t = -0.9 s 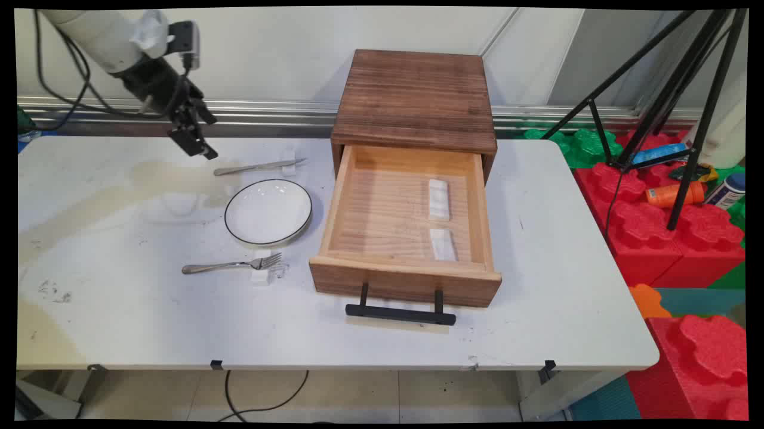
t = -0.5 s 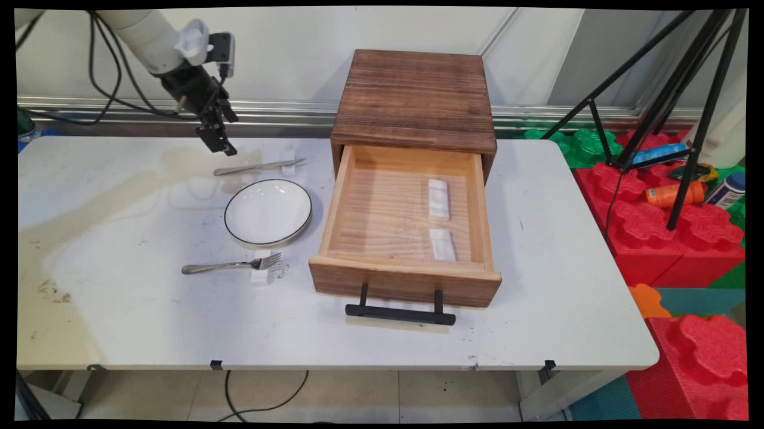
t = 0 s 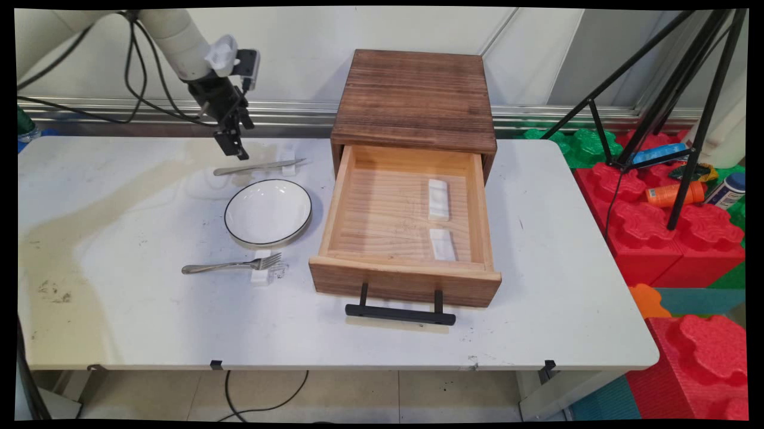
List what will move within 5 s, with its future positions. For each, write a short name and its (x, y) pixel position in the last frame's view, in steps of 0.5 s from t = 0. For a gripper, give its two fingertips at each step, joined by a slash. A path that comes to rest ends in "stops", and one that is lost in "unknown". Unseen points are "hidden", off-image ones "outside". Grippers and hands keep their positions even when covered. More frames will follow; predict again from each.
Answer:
silver table knife: (259, 167) (259, 167) (259, 165) (260, 162) (260, 160) (252, 139) (246, 120) (266, 110) (307, 116) (347, 130) (386, 146)
black robot gripper: (245, 157)/(251, 126) (257, 167)/(265, 140) (262, 167)/(268, 146) (267, 165)/(271, 152) (271, 163)/(273, 157) (261, 143)/(264, 137) (259, 123)/(261, 117) (278, 114)/(281, 107) (318, 120)/(320, 113) (358, 135)/(360, 128) (396, 152)/(397, 145)

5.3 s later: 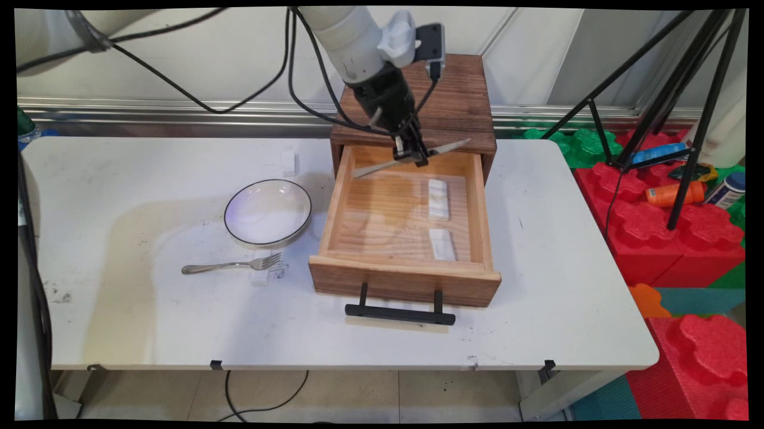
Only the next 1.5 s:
silver table knife: (412, 157) (413, 172) (407, 182) (406, 187)
black robot gripper: (421, 163)/(423, 156) (422, 179)/(423, 172) (415, 188)/(417, 181) (414, 193)/(415, 186)

